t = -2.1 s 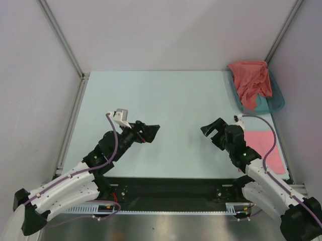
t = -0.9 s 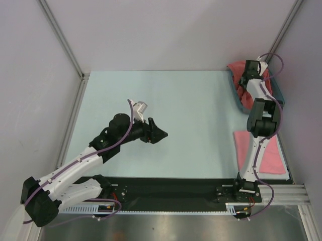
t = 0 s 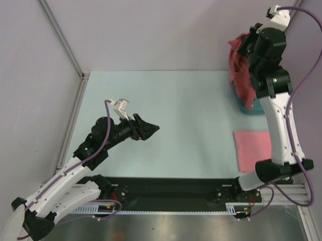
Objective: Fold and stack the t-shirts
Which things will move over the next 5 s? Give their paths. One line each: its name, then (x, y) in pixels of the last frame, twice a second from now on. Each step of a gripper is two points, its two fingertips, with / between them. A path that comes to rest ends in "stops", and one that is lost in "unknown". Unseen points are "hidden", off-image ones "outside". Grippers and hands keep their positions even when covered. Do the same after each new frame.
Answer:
salmon red t-shirt: (243, 70) (217, 102) (195, 136) (194, 137) (196, 137) (211, 133) (237, 120) (206, 101) (158, 124) stops
robot's left gripper: (149, 125)/(158, 126) (136, 120)/(148, 121) (159, 149)/(170, 151) (163, 147)/(174, 150) (172, 142)/(172, 142) (204, 129)/(204, 129) (228, 121)/(228, 121) (167, 99)/(167, 99) (122, 125)/(122, 125) (108, 138)/(121, 128) (123, 114)/(138, 109)
robot's right gripper: (246, 37)/(246, 37) (200, 92)/(200, 92) (199, 150)/(200, 151) (197, 153)/(206, 153) (199, 156)/(209, 158) (227, 124)/(227, 124) (288, 66)/(288, 66) (212, 39)/(212, 39) (130, 88)/(130, 88) (153, 90)/(164, 92) (199, 106)/(210, 109)

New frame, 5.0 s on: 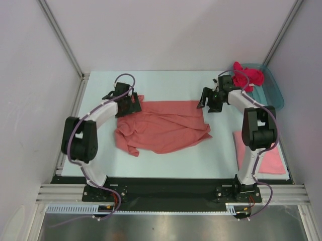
salmon red t-shirt: (158, 125) (158, 125) (160, 116) (163, 114) (167, 121) (169, 121) stops
robot's left gripper: (124, 115)/(139, 111) (126, 111)/(135, 109) (126, 100)/(126, 100) (113, 93)/(113, 93) (115, 88)/(116, 89) (124, 90)/(130, 88) (109, 122)/(119, 116) (111, 151)/(117, 145) (112, 165)/(117, 161) (112, 167)/(118, 162) (114, 163)/(117, 161)
robot's right gripper: (198, 108)/(208, 111) (195, 108)/(203, 110) (199, 107)/(199, 107) (237, 81)/(237, 81) (236, 91)/(236, 91) (218, 85)/(220, 86) (215, 97)/(227, 101) (209, 111)/(221, 116) (208, 117)/(219, 120) stops

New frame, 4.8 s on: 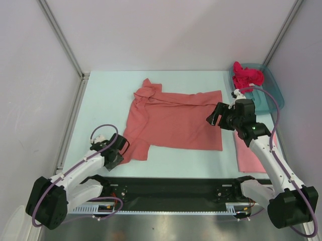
salmon red t-shirt: (170, 121) (170, 121) (170, 121) (170, 121) (170, 121) (170, 121) (172, 115) stops
robot's left gripper: (112, 166)/(118, 161) (115, 159)/(115, 159) (121, 144)/(121, 144) (120, 153)/(123, 150) (127, 141)/(133, 138) (139, 135)/(145, 133) (145, 116)/(151, 113) (126, 122)/(133, 120) (120, 148)/(126, 147) (120, 148)/(125, 147) (124, 146)/(126, 145)
robot's right gripper: (207, 119)/(219, 122) (209, 123)/(221, 127) (212, 141)/(224, 148) (197, 139)/(209, 143) (198, 132)/(210, 136) (202, 128)/(213, 133) (209, 113)/(219, 118) (204, 111)/(219, 115) (199, 112)/(213, 115) (199, 114)/(214, 117) (199, 116)/(214, 118)

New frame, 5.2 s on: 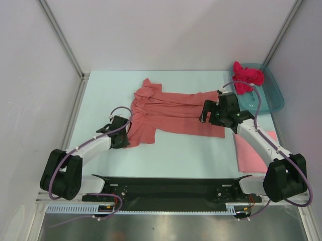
salmon red t-shirt: (173, 113) (173, 113) (172, 114) (172, 115) (172, 115) (171, 99) (174, 90) (179, 93) (163, 80) (147, 92) (152, 118)
robot's left gripper: (124, 145)/(124, 145) (127, 142)/(127, 142) (129, 144)/(129, 144) (130, 144)/(130, 144) (130, 140)/(130, 140) (122, 93)/(122, 93) (68, 38)/(68, 38) (71, 33)/(71, 33) (53, 13)/(53, 13) (22, 18)/(22, 18) (31, 25)/(31, 25)
robot's right gripper: (200, 119)/(215, 122) (218, 135)/(226, 143) (221, 137)/(226, 144) (221, 132)/(223, 139) (221, 136)/(221, 136) (230, 88)/(230, 88) (262, 52)/(262, 52) (282, 14)/(282, 14) (269, 16)/(269, 16) (300, 35)/(300, 35) (311, 30)/(311, 30)

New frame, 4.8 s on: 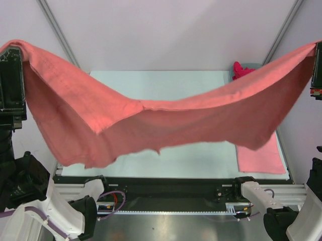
salmon red t-shirt: (148, 114) (157, 123) (163, 126) (163, 120) (163, 118) (164, 120) (165, 125) (167, 129) (167, 129) (168, 130) (165, 124)
robot's left gripper: (13, 35)/(13, 35) (68, 43)/(68, 43) (109, 78)/(109, 78) (117, 70)/(117, 70) (117, 64)/(117, 64) (119, 77)/(119, 77) (120, 86)/(120, 86) (123, 101)/(123, 101) (124, 106)/(124, 106) (125, 109)/(125, 109) (119, 80)/(119, 80)
robot's right gripper: outside (253, 30)/(253, 30) (201, 69)/(201, 69) (204, 67)/(204, 67) (204, 65)/(204, 65) (204, 69)/(204, 69) (208, 77)/(208, 77) (210, 82)/(210, 82) (211, 91)/(211, 91) (213, 91)/(213, 91) (210, 73)/(210, 73)

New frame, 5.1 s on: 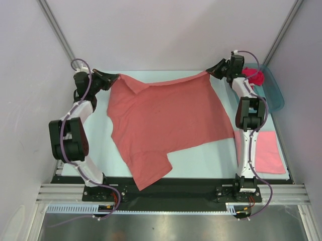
salmon red t-shirt: (164, 122) (164, 123) (166, 127) stops
robot's left gripper: (118, 75)/(118, 75) (119, 78)/(119, 78) (121, 95)/(121, 95) (123, 101)/(123, 101) (123, 104)/(123, 104) (118, 122)/(121, 117) (117, 130)/(122, 122) (123, 133)/(127, 127) (124, 121)/(124, 121) (119, 117)/(123, 112) (123, 128)/(129, 122)
robot's right gripper: (207, 71)/(207, 71) (206, 73)/(206, 73) (212, 82)/(212, 82) (212, 93)/(212, 93) (212, 95)/(212, 95) (210, 90)/(217, 96) (152, 119)/(154, 119) (144, 119)/(146, 120) (145, 118)/(147, 118) (144, 117)/(146, 118) (147, 117)/(149, 118)

